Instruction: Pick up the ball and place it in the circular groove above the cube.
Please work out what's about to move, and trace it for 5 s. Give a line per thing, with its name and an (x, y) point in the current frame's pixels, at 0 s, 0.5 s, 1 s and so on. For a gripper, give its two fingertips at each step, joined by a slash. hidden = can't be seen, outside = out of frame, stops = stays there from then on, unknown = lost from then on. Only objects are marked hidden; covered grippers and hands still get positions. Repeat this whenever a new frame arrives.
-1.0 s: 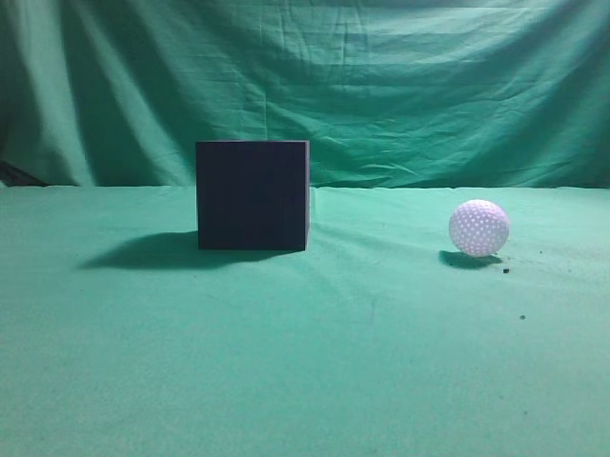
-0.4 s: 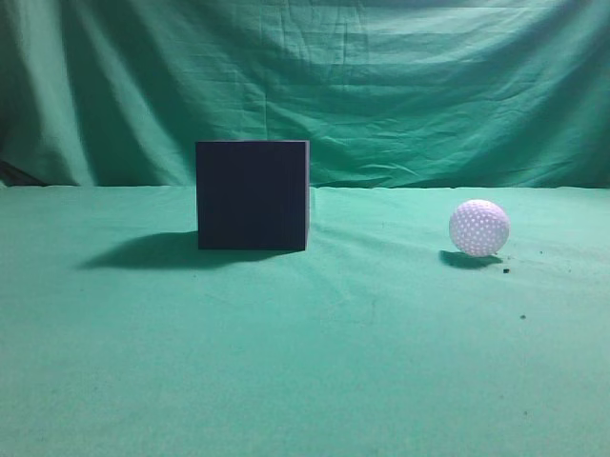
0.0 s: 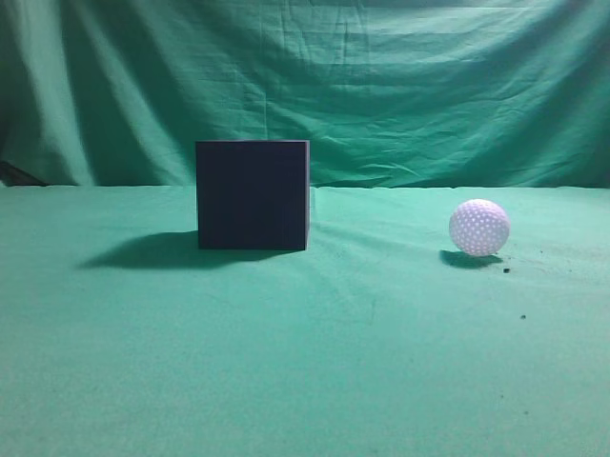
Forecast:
white dimpled ball: (479, 228) (479, 228) (479, 228) (479, 228) (479, 228) (431, 200) (350, 154) (269, 107) (255, 116) (257, 139) (257, 140)
robot's right gripper: outside outside outside (534, 100)/(549, 102) (444, 208)/(501, 204) (448, 244)/(483, 236) (395, 137)/(423, 139) (224, 80)/(256, 87) (223, 122)/(254, 124) (213, 66)/(254, 72) outside

